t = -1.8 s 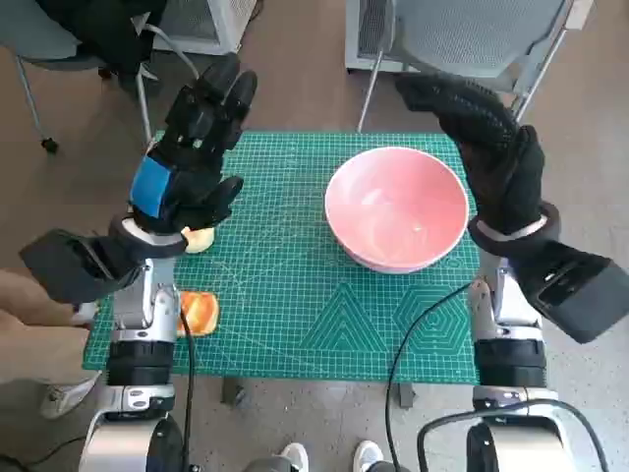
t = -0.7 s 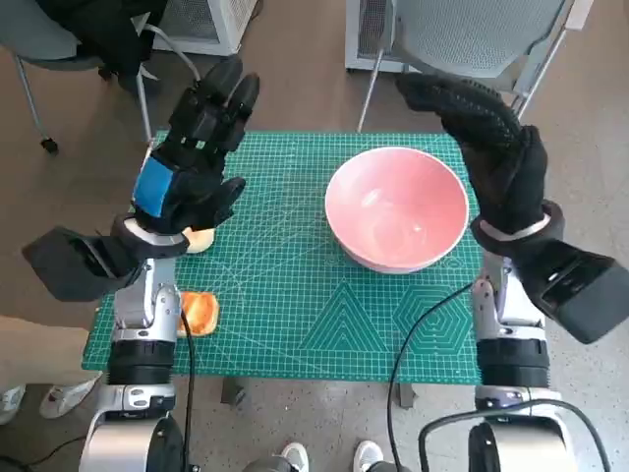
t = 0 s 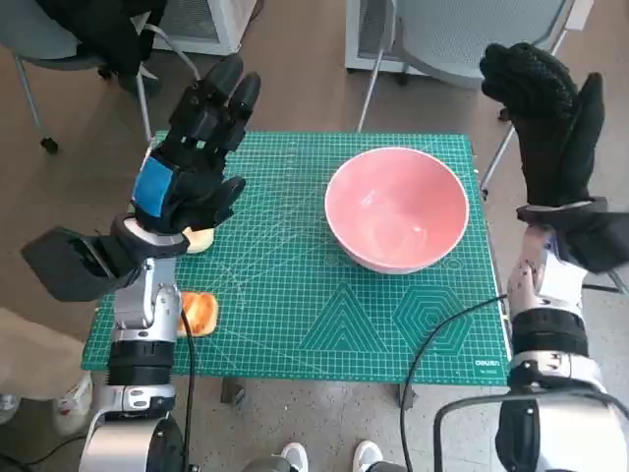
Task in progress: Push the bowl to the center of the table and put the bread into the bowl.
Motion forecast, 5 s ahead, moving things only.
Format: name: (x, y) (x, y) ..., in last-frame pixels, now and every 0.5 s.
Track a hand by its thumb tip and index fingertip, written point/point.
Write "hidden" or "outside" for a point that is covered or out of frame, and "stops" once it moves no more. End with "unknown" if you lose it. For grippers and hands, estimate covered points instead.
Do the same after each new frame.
pink bowl: (396, 209) (396, 209) (396, 209) (396, 209) (396, 209) (389, 210) (381, 211) (370, 212) (350, 213) (330, 215) (322, 215)
left robot hand: (241, 183)/(254, 78) (240, 181)/(254, 74) (239, 183)/(251, 76) (236, 184)/(247, 76) (234, 184)/(244, 76) (233, 184)/(244, 77) (234, 184)/(244, 78) (234, 184)/(243, 79) (232, 184)/(242, 79) stops
right robot hand: (595, 78)/(492, 50) (581, 85)/(496, 75) (568, 103)/(499, 106) (558, 135)/(503, 141) (554, 145)/(503, 151) (535, 146)/(486, 153) (512, 147)/(465, 156) (489, 147)/(444, 157) (468, 147)/(424, 157) (450, 147)/(405, 156) (451, 137)/(401, 144)

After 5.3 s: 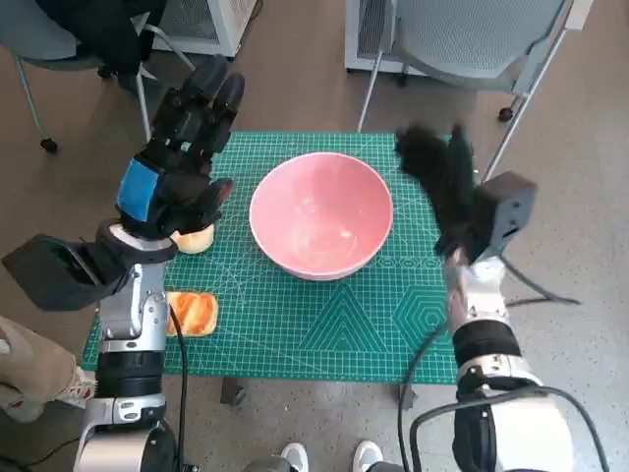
left robot hand: (228, 183)/(237, 78) (227, 183)/(236, 77) (228, 182)/(237, 76) (223, 197)/(233, 83) (200, 265)/(205, 127) (180, 317)/(192, 183) (171, 351)/(191, 224) (180, 358)/(210, 242) (178, 354)/(215, 246) (175, 352)/(210, 248) (171, 350)/(204, 252)
right robot hand: (458, 128)/(405, 133) (489, 107)/(397, 87) (500, 143)/(383, 100) (502, 148)/(382, 104) (513, 154)/(389, 104) (514, 154)/(390, 105) (517, 154)/(392, 106) (521, 153)/(395, 107) (527, 152)/(398, 106) stops

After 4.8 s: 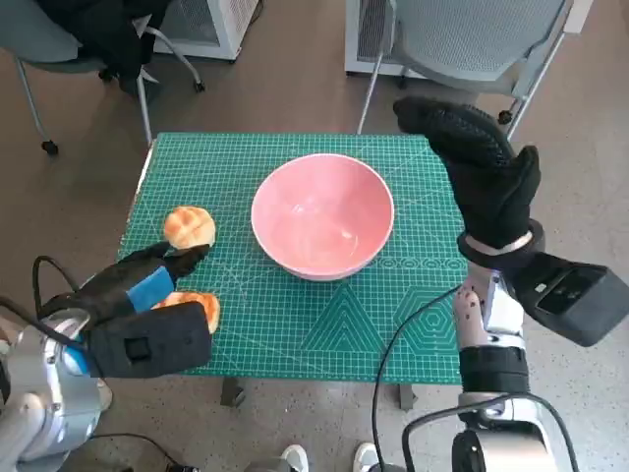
long ridged bread: (176, 313) (176, 313) (176, 313) hidden hidden hidden (178, 300) (180, 299) (184, 291) (190, 273) (212, 208)
left robot hand: (173, 351)/(206, 250) (169, 349)/(200, 255) (170, 347)/(200, 265) (171, 345)/(200, 270) (172, 343)/(200, 274) (175, 336)/(199, 275) (179, 325)/(199, 272) (181, 323)/(201, 273) (185, 314)/(205, 264) (191, 296)/(211, 245) (205, 235)/(238, 175)

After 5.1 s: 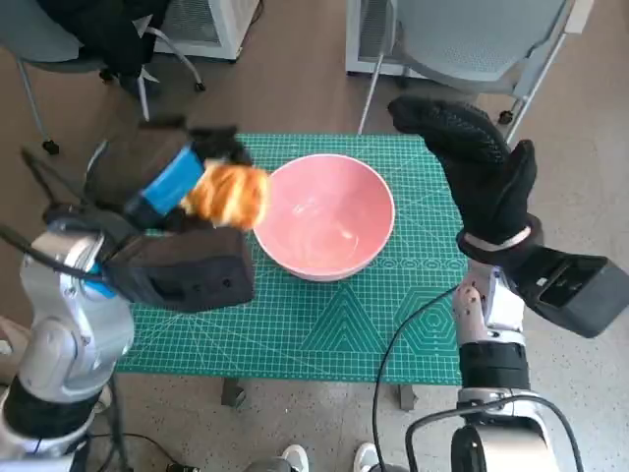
long ridged bread: (217, 194) (265, 176) (314, 160) (330, 169) (327, 234) stops
left robot hand: (208, 222)/(244, 160) (253, 204)/(292, 146) (298, 186)/(339, 136) (313, 193)/(354, 147) (318, 205)/(358, 154) (298, 200)/(342, 128) (272, 199)/(319, 107) (224, 213)/(266, 113) (176, 227)/(212, 119) (164, 236)/(195, 136) (176, 241)/(201, 158)
right robot hand: (526, 145)/(394, 106) (532, 147)/(398, 105) (546, 149)/(409, 105) (550, 155)/(414, 109) (551, 156)/(417, 109) (548, 154)/(413, 106) (544, 152)/(410, 105) (539, 152)/(404, 108) (533, 152)/(399, 111) (535, 151)/(400, 111) (543, 150)/(406, 109)

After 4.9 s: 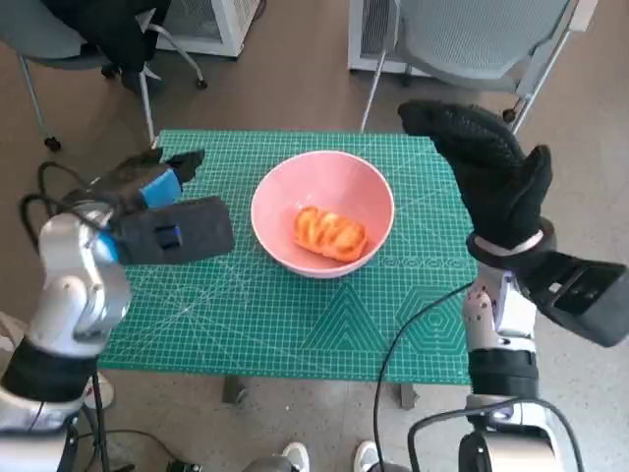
left robot hand: (174, 241)/(201, 155) (182, 243)/(201, 169) (190, 242)/(207, 174) (187, 247)/(205, 181) (184, 253)/(202, 189) (181, 256)/(200, 195) (180, 253)/(202, 197) (178, 249)/(203, 199) (176, 246)/(203, 201) (175, 245)/(200, 203) (177, 230)/(201, 190)
right robot hand: (542, 149)/(404, 109) (550, 150)/(412, 107) (552, 150)/(414, 109) (553, 151)/(416, 109) (553, 152)/(417, 110) stops

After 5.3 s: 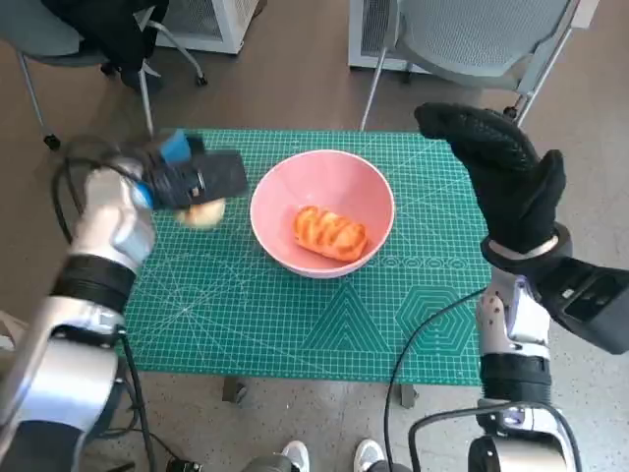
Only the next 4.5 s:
round bread bun: (200, 204) (221, 191) (264, 166) (306, 146) (319, 131) (316, 125) hidden hidden (366, 428) (351, 429)
left robot hand: (181, 209)/(205, 169) (195, 162)/(229, 120) (216, 136)/(243, 108) (250, 147)/(277, 125) (277, 151)/(305, 134) (275, 150)/(303, 132) (271, 149)/(298, 130) (267, 153)/(294, 133) (260, 155)/(286, 135) (257, 158)/(282, 139)
human hand: outside outside outside outside outside (132, 182)/(159, 166) (311, 126)/(337, 124) (276, 135)/(301, 135) (123, 169)/(147, 163) outside

